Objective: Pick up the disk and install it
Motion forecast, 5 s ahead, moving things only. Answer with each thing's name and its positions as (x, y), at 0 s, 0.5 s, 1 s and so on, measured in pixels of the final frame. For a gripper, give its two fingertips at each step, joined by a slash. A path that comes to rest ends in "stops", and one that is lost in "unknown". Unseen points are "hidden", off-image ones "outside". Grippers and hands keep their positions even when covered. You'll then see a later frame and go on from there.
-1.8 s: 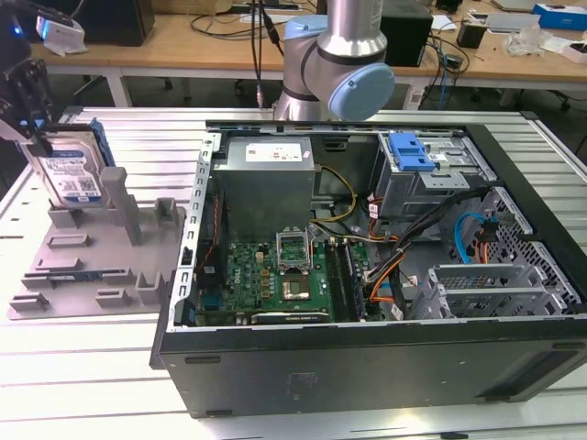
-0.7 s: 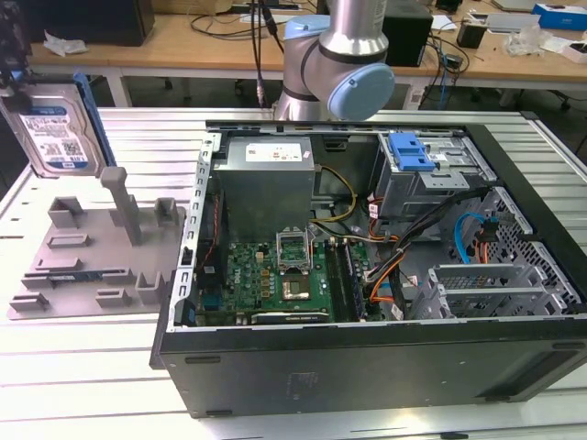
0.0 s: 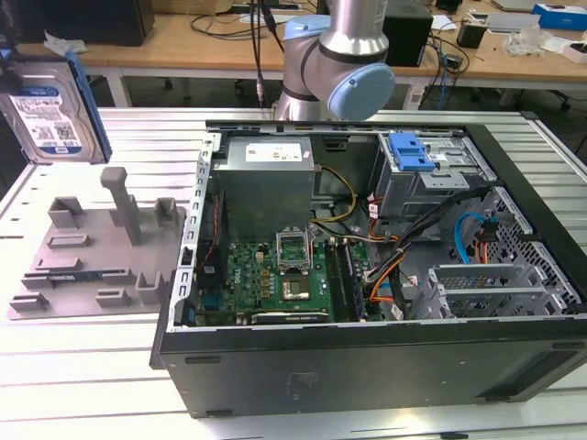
hard disk in blue caddy: (53, 111) (49, 97) (44, 83) (39, 69) (40, 66) (41, 66) (45, 68) (52, 72) (64, 77) (75, 82) (88, 86)
gripper: (24, 86)/(16, 97) (16, 69)/(7, 80) (8, 52)/outside (0, 35)/outside (0, 35)/outside (4, 35)/outside (9, 36)/outside (16, 39)/(6, 49) (28, 43)/(18, 54) (46, 48)/(37, 59) (62, 51)/(54, 63)

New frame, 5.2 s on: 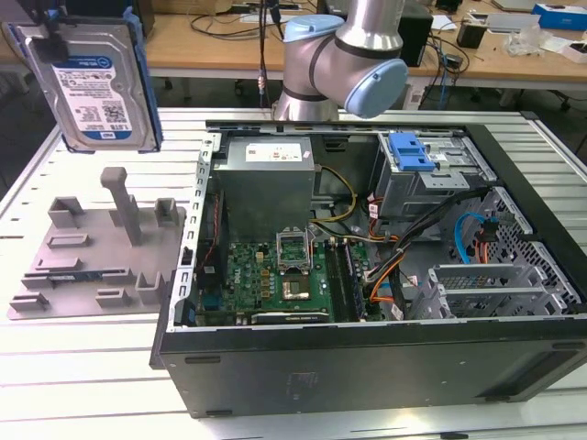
hard disk in blue caddy: (94, 87) (114, 92) (134, 96) (154, 102) (174, 107) (194, 112) (218, 119) (243, 126) (269, 133) (295, 142) (322, 150)
gripper: (71, 53)/(63, 64) (89, 56)/(82, 68) (110, 61)/(103, 74) (133, 66)/(127, 79) (157, 71)/(153, 85) (176, 75)/(173, 89) (201, 81)/(199, 96) (225, 87)/(224, 102) (248, 92)/(248, 108) (273, 101)/(275, 117) (292, 107)/(295, 125)

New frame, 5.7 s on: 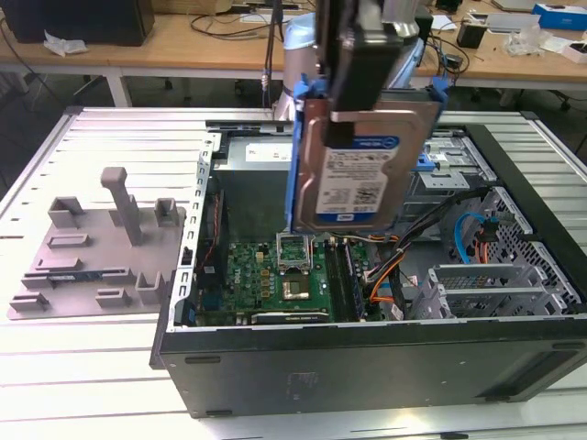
hard disk in blue caddy: (359, 162) (372, 165) (377, 166) (378, 166) (380, 165) (382, 165) (383, 167) (385, 168) (391, 169) (397, 170) (406, 172)
gripper: (334, 117)/(341, 136) (353, 120)/(360, 139) (353, 120)/(361, 139) (353, 120)/(361, 139) (354, 120)/(361, 139) (357, 119)/(365, 139) (358, 121)/(365, 141) (359, 123)/(366, 143) (359, 122)/(366, 143) (368, 123)/(376, 144) (380, 125)/(389, 146)

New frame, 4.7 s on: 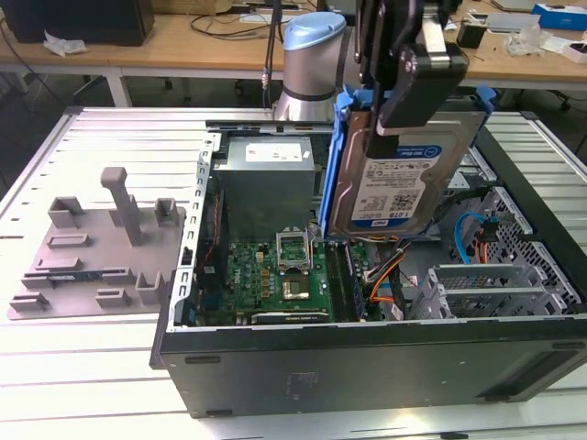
hard disk in blue caddy: (399, 170) (410, 173) (420, 175) (427, 178) (448, 182) (464, 184) (481, 186) (499, 188) (518, 191) (529, 192) (539, 193)
gripper: (373, 124)/(381, 144) (385, 126)/(395, 147) (396, 128)/(406, 150) (405, 131)/(415, 153) (419, 134)/(430, 157) (439, 136)/(451, 159) (458, 138)/(471, 161) (477, 139)/(491, 162) (498, 140)/(513, 164) (516, 142)/(533, 165) (536, 144)/(554, 168)

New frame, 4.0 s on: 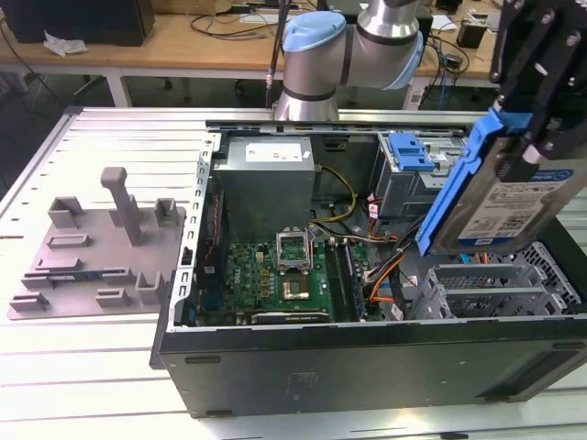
hard disk in blue caddy: (518, 191) (529, 192) (539, 193) (550, 195) (554, 196) (554, 196) (554, 197) (552, 198) (551, 199) stops
gripper: (498, 140)/(513, 164) (516, 142)/(533, 165) (536, 144)/(554, 168) (538, 145)/(556, 169) (539, 146)/(557, 170) (539, 146)/(556, 170) (538, 147)/(556, 171) (536, 147)/(554, 171) (535, 148)/(552, 171) (534, 150)/(551, 173) (532, 152)/(549, 176)

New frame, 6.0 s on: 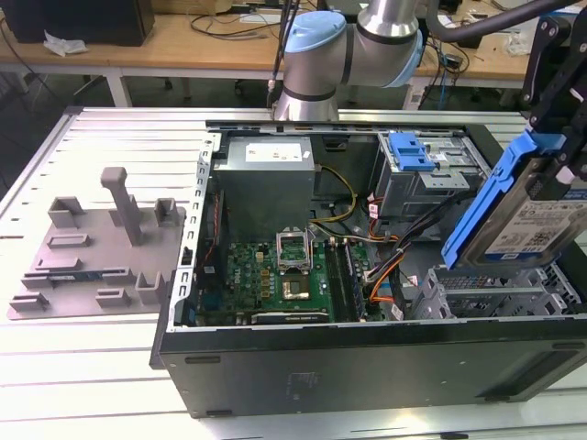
hard disk in blue caddy: (546, 207) (544, 209) (543, 212) (542, 214) (541, 216) (539, 219) (538, 222) (536, 225) (533, 230) (530, 235) (527, 241)
gripper: (529, 158)/(546, 181) (528, 161)/(545, 184) (527, 164)/(543, 187) (526, 166)/(542, 189) (524, 168)/(540, 192) (523, 171)/(539, 194) (523, 174)/(539, 197) (521, 178)/(537, 201) (520, 180)/(535, 204) (518, 184)/(533, 208) (517, 187)/(532, 211)

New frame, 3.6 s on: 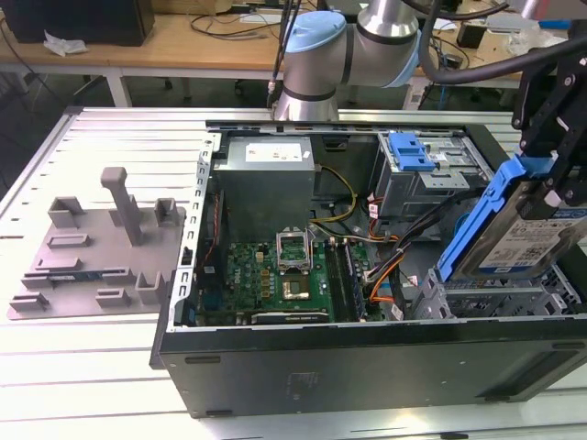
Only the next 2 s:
hard disk in blue caddy: (536, 225) (533, 231) (530, 236) (527, 242) (524, 247)
gripper: (521, 178)/(536, 202) (520, 181)/(535, 204) (518, 185)/(533, 208) (517, 188)/(532, 211) (515, 192)/(529, 215)

